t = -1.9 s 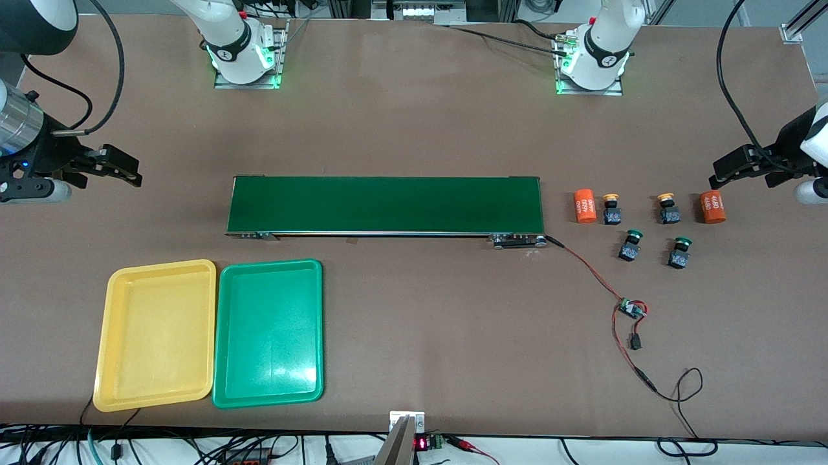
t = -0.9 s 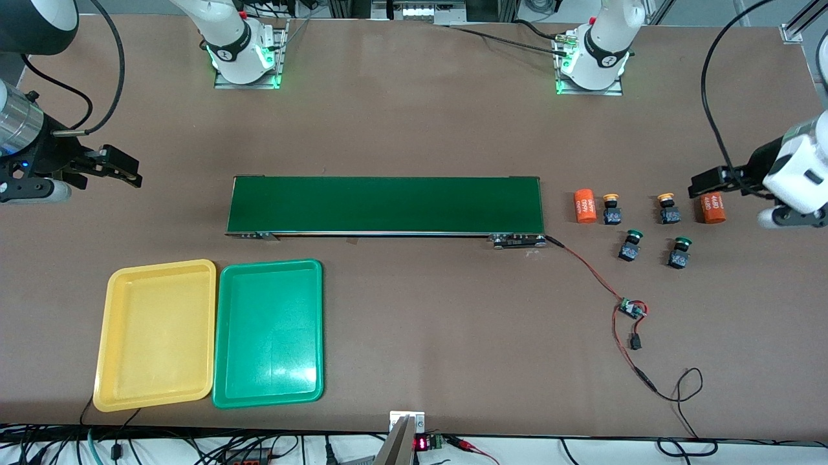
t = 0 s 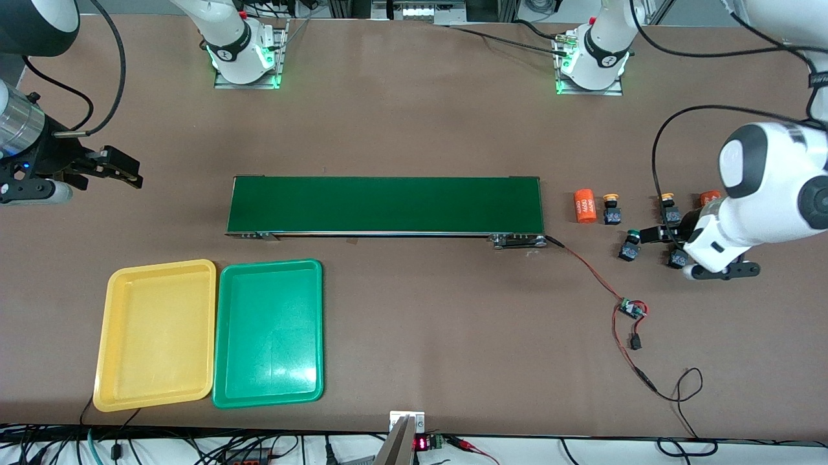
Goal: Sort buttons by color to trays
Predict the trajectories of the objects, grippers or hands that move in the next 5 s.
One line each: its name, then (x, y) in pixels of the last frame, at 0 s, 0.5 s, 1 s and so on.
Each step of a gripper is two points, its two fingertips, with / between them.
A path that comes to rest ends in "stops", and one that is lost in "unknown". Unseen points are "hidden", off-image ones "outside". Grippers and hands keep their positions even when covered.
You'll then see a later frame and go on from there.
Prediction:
green push button: (630, 244) (630, 244) (630, 244) (630, 244) (630, 244) (640, 245) hidden hidden hidden (505, 208) (500, 208)
robot's left gripper: (641, 239)/(680, 237) (621, 249)/(656, 250) (624, 249)/(658, 256) (617, 243)/(648, 250) (619, 248)/(638, 252) (633, 254)/(648, 257) (583, 226)/(599, 230) (515, 210)/(530, 212) (505, 214)/(520, 215) (499, 214)/(521, 214) (597, 245)/(631, 236)
robot's right gripper: (88, 186)/(138, 184) (90, 186)/(140, 184) (91, 187)/(141, 185) (91, 188)/(141, 186) (87, 188)/(137, 187) (88, 189)/(138, 187) (90, 190)/(141, 188) (90, 190)/(140, 189) (91, 192)/(141, 190) (100, 203)/(149, 201) (110, 207)/(158, 205)

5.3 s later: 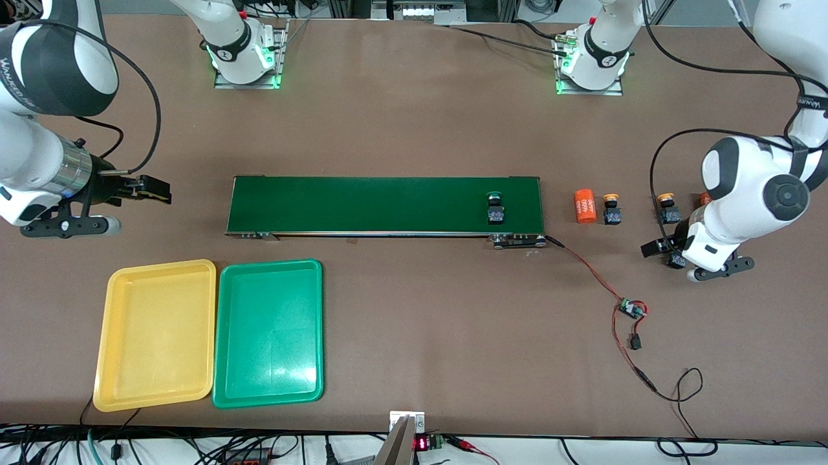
green push button: (495, 208) (488, 208) (480, 208) (473, 208) (465, 208) (458, 208) (451, 208) (443, 208) (435, 208) (428, 208) (421, 208)
green push button: (679, 253) (679, 253) (679, 253) (679, 253) (660, 248) (610, 233) (560, 219) (527, 211) (506, 207) (502, 207) (498, 208)
robot's left gripper: (644, 253)/(678, 245) (662, 257)/(699, 257) (668, 253)/(703, 262) (667, 256)/(691, 262) (671, 259)/(687, 264) (629, 250)/(645, 255) (562, 229)/(578, 232) (513, 206)/(528, 207) (502, 211)/(517, 212) (493, 213)/(516, 214) (528, 219)/(564, 219)
robot's right gripper: (121, 202)/(167, 200) (145, 184)/(187, 182) (183, 164)/(222, 160) (212, 168)/(250, 165) (298, 172)/(333, 173) (321, 188)/(356, 190) (321, 183)/(356, 186) (319, 184)/(354, 187) (315, 185)/(351, 189) stops

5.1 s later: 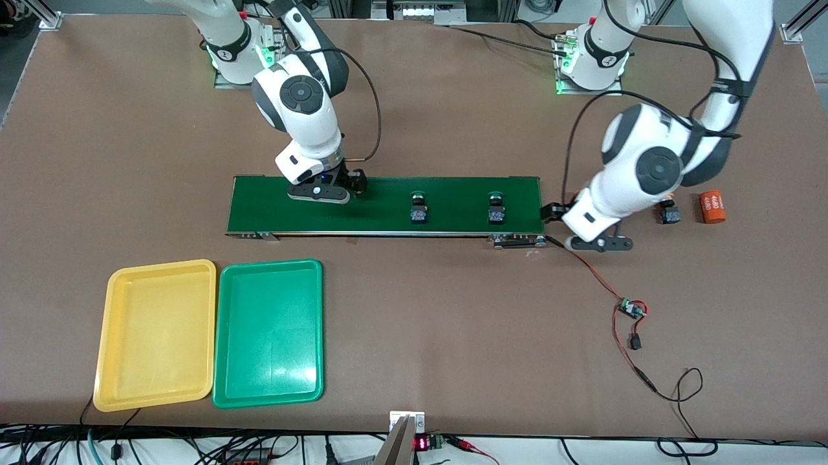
green push button: (419, 208) (410, 208) (402, 208) (394, 208) (386, 208) (379, 208) (371, 208) (365, 208) (366, 209) (324, 234) (254, 281)
green push button: (497, 208) (488, 208) (480, 208) (472, 208) (464, 208) (456, 208) (449, 208) (442, 208) (434, 208) (426, 208) (419, 208)
orange cylinder: hidden (585, 205) (585, 205) (585, 205) (584, 205) (580, 209) (564, 221) (534, 214) (515, 200) (507, 198) (499, 201)
robot's left gripper: (546, 220)/(583, 220) (568, 214)/(601, 215) (571, 209)/(604, 212) (572, 208)/(604, 211) (568, 204)/(597, 207) (572, 207)/(589, 209) (557, 216)/(574, 222) (533, 201)/(544, 216) (515, 192)/(517, 210) (507, 190)/(507, 208) (526, 194)/(530, 226)
robot's right gripper: (319, 193)/(354, 196) (328, 199)/(362, 204) (334, 197)/(369, 200) (335, 197)/(370, 201) (336, 199)/(371, 203) (337, 199)/(372, 204) (345, 202)/(379, 207) (353, 207)/(382, 210) (361, 210)/(375, 211) (320, 227)/(338, 228) (244, 275)/(262, 275)

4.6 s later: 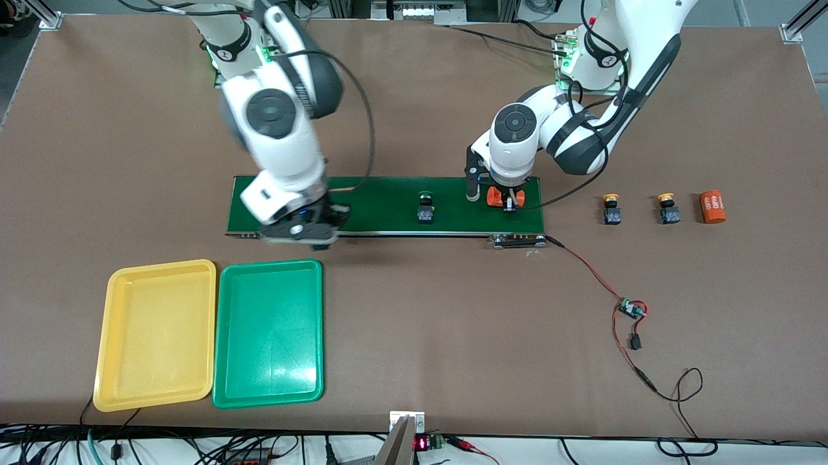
green push button: (320, 236) (247, 286) (250, 296) (255, 305) (260, 313) stops
green push button: (426, 208) (418, 208) (410, 208) (402, 208) (394, 208) (386, 208) (379, 208) (371, 208) (364, 208) (355, 208) (337, 225)
orange cylinder: (506, 198) (498, 201) (491, 201) (483, 201) (475, 200) (467, 200) (459, 200) (452, 200) (445, 200) (437, 201) (429, 201)
orange cylinder: (712, 207) (712, 207) (712, 207) (712, 207) (712, 207) (713, 210) (715, 213) (704, 218) (657, 217) (570, 200) (518, 191)
robot's left gripper: (506, 190)/(507, 208) (535, 197)/(542, 231) (645, 224)/(671, 253) (714, 221)/(750, 239) (714, 213)/(746, 222) (703, 214)/(733, 215) (696, 207)/(712, 208) (704, 221)/(722, 224) (645, 209)/(660, 222) (568, 192)/(571, 211) (522, 183)/(520, 200)
robot's right gripper: (310, 232)/(329, 232) (239, 281)/(257, 281) (242, 316)/(258, 316) (252, 313)/(269, 312) (242, 305)/(273, 304) (261, 259)/(296, 262) (294, 214)/(331, 218) (331, 199)/(366, 201) (335, 200)/(369, 203) (342, 207)/(365, 208) (338, 221)/(350, 222)

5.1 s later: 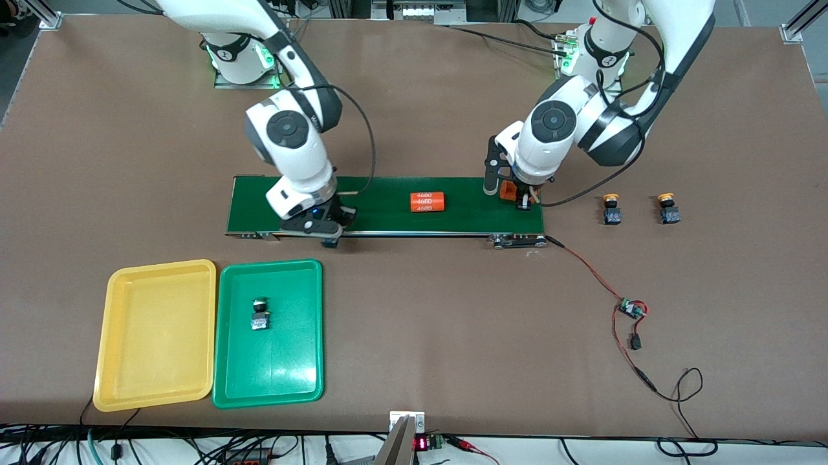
green push button: (331, 232) (284, 272) (281, 287) (286, 298) (290, 306) stops
orange cylinder: (427, 201) (419, 201) (411, 201) (403, 201) (395, 201) (387, 201) (378, 201) (371, 201) (363, 201) (355, 201) (346, 201)
orange cylinder: (515, 192) (514, 200) (507, 203) (500, 204) (492, 205) (484, 205) (475, 204) (468, 204) (460, 204) (452, 204) (444, 204)
yellow push button: (612, 209) (612, 209) (612, 209) (612, 209) (612, 209) (612, 209) (612, 209) (612, 209) (612, 209) (592, 206) (571, 202)
robot's left gripper: (520, 186)/(518, 204) (519, 194)/(517, 211) (528, 198)/(527, 228) (618, 219)/(637, 252) (627, 225)/(662, 241) (612, 227)/(647, 228) (599, 217)/(631, 217) (589, 212)/(620, 212) (589, 209)/(620, 211) (597, 212)/(611, 213) (589, 219)/(605, 222)
robot's right gripper: (327, 230)/(340, 231) (272, 277)/(285, 277) (289, 295)/(301, 295) (277, 299)/(298, 299) (259, 302)/(295, 302) (220, 279)/(260, 277) (159, 220)/(203, 216) (119, 166)/(165, 166) (122, 159)/(167, 159) (99, 166)/(147, 167) (84, 175)/(133, 172)

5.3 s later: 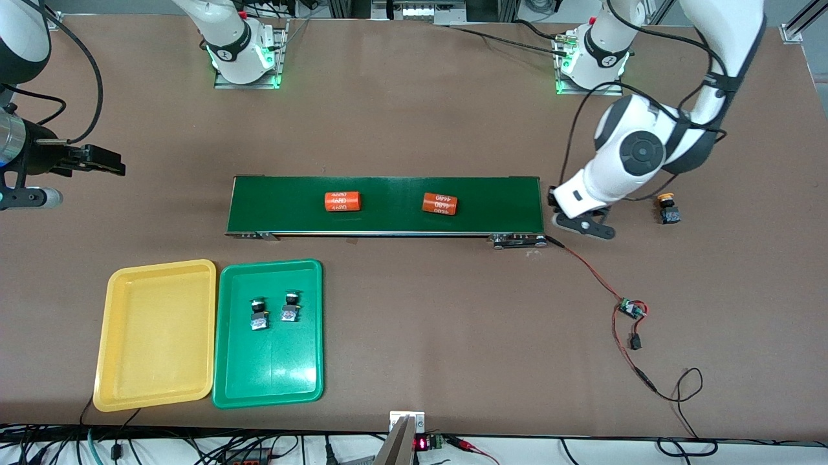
orange cylinder: (342, 201) (334, 201) (326, 201) (319, 201) (311, 201) (302, 201) (293, 201) (285, 201) (277, 201) (269, 201) (263, 200)
orange cylinder: (440, 204) (431, 204) (423, 204) (416, 203) (408, 203) (399, 203) (390, 203) (382, 203) (374, 203) (366, 203) (360, 203)
yellow push button: (559, 200) (528, 195) (515, 195) (511, 199) (504, 199) (495, 199) (486, 199) (478, 199) (470, 199) (462, 199) (455, 199)
yellow push button: (669, 208) (669, 208) (669, 208) (669, 208) hidden hidden (669, 209) (669, 211) (669, 214) (617, 214) (561, 214)
robot's left gripper: (557, 210)/(572, 214) (523, 199)/(537, 203) (510, 196)/(525, 201) (510, 197)/(544, 205) (604, 221)/(638, 218) (661, 217)/(694, 212) (660, 217)/(692, 213) (657, 216)/(685, 213) (663, 216)/(677, 216) (623, 231)/(638, 235) (545, 217)/(560, 222)
robot's right gripper: (74, 172)/(122, 171) (73, 172)/(122, 172) (77, 174)/(126, 174) (88, 179)/(134, 178) (91, 178)/(137, 176) (96, 176)/(141, 173) (110, 172)/(154, 170) (129, 160)/(170, 158) (131, 166)/(173, 163) (134, 166)/(175, 163) (149, 166)/(191, 163)

